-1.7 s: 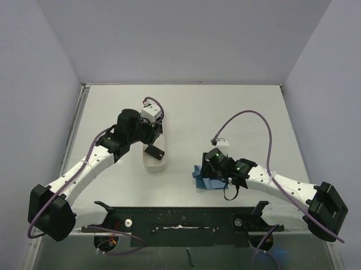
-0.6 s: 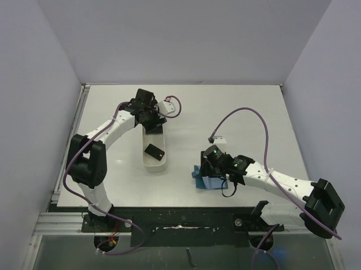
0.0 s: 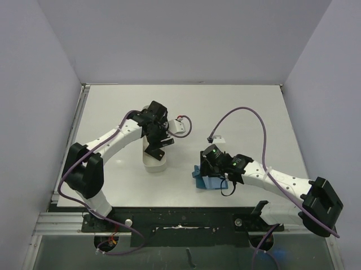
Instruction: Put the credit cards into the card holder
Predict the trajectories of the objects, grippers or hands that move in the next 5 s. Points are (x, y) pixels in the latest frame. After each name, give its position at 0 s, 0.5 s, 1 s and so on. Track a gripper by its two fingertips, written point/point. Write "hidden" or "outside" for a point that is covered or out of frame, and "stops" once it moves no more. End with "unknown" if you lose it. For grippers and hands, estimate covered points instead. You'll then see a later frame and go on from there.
robot's left gripper: (155, 135)/(159, 147) (155, 140)/(160, 147) (151, 142)/(156, 147) (152, 142)/(157, 148) (152, 144)/(157, 149) (152, 145)/(157, 150) (155, 149)/(155, 149) (147, 122)/(151, 126) (147, 112)/(151, 117) stops

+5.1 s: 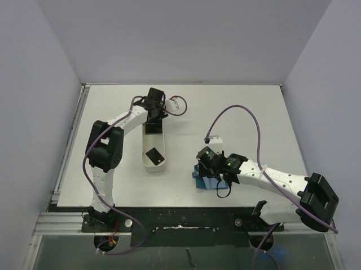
black credit card: (154, 120) (154, 120) (154, 120) (154, 119) (155, 115) (158, 111) (169, 118) (179, 137) (182, 149) (183, 155) (183, 157)
black credit card with chip: hidden hidden hidden hidden hidden hidden hidden hidden (183, 149) (184, 155) (184, 157)
robot's left gripper: (148, 111)/(151, 117) (148, 113)/(150, 117) (148, 114)/(149, 116) (148, 115)/(149, 116) (148, 109)/(148, 109) (155, 105)/(155, 105) (165, 123)/(165, 123) (172, 143)/(172, 143) (176, 153)/(176, 153) (176, 157)/(176, 157) (176, 160)/(176, 160)
robot's right gripper: (202, 170)/(211, 170) (203, 171)/(212, 170) (202, 171)/(211, 170) (202, 170)/(211, 170) (202, 169)/(211, 169) (204, 171)/(213, 171) (201, 167)/(210, 168) (199, 159)/(203, 160) (189, 153)/(191, 153) stops

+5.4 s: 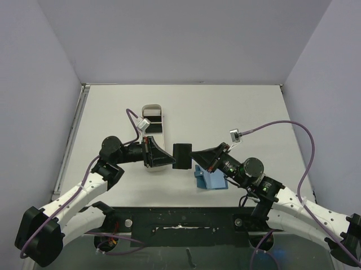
black credit card: (182, 156) (181, 158) (184, 158) (202, 165) (204, 170) (201, 173) (204, 175) stops
black credit card with chip: (183, 156) (189, 159) (211, 163) (223, 168) (223, 168) (221, 175) (221, 178) (221, 178) (221, 179) (223, 177) (228, 174)
robot's left gripper: (176, 160)/(176, 160) (175, 162)/(175, 162) (179, 161)/(179, 161) (200, 168)/(200, 168) (201, 172)/(201, 172) (197, 176)/(197, 176) (202, 178)/(202, 178) stops
robot's right gripper: (190, 153)/(190, 153) (195, 156)/(195, 156) (217, 159)/(217, 159) (228, 163)/(228, 163) (225, 164)/(225, 164) (223, 171)/(223, 171) (224, 174)/(224, 174) (223, 175)/(223, 175) (224, 176)/(224, 176) (225, 174)/(225, 174) (232, 168)/(232, 168)

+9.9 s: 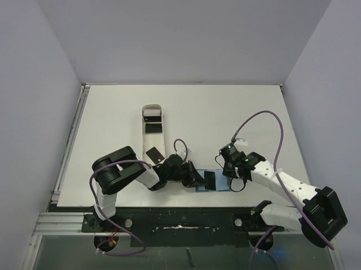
black credit card: (210, 181) (211, 181) (210, 182) (208, 183) (206, 183) (205, 183) (203, 184) (201, 184) (204, 184) (208, 182) (209, 181)
black credit card with chip: (229, 179) (229, 180) (228, 181) (226, 183) stops
blue card holder: (213, 181) (213, 181) (212, 182) (211, 182) (209, 182) (208, 182) (207, 183) (206, 183) (207, 183) stops
robot's left gripper: (207, 183)/(207, 183) (208, 185)/(208, 185) (207, 185)/(207, 185) (206, 186)/(206, 186) (203, 186)/(203, 186) (203, 186)/(203, 186) (202, 187)/(202, 187) (199, 188)/(199, 188) (201, 188)/(201, 188) (204, 187)/(204, 187) (207, 184)/(208, 183)
robot's right gripper: (227, 173)/(227, 173) (226, 175)/(226, 175) (225, 176)/(225, 176) (223, 177)/(223, 177) stops

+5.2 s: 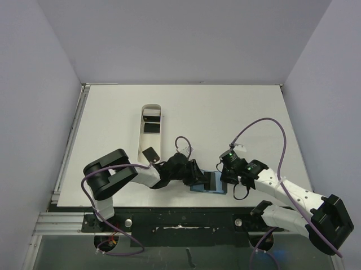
black credit card with chip: (225, 184) (225, 183) (224, 183) (223, 183) (223, 182) (222, 181) (225, 182) (223, 175) (220, 170) (207, 174) (207, 179)
blue card holder: (209, 182) (209, 182) (206, 181) (204, 181) stops
robot's left gripper: (206, 182)/(208, 181) (206, 180)/(207, 180) (209, 179)/(210, 179) (206, 178)/(209, 177) (205, 178)/(209, 177) (205, 179)/(209, 178) (203, 177)/(208, 177) (197, 171)/(202, 171) (184, 174)/(190, 174) (182, 177)/(186, 178) (183, 182)/(184, 182)
robot's right gripper: (222, 178)/(222, 178) (224, 178)/(224, 178) (225, 176)/(225, 176) (226, 177)/(226, 177) (225, 178)/(225, 178) (224, 176)/(224, 176) (228, 177)/(228, 177) (227, 170)/(227, 170) (223, 168)/(223, 168) (209, 170)/(209, 170) (209, 176)/(209, 176)

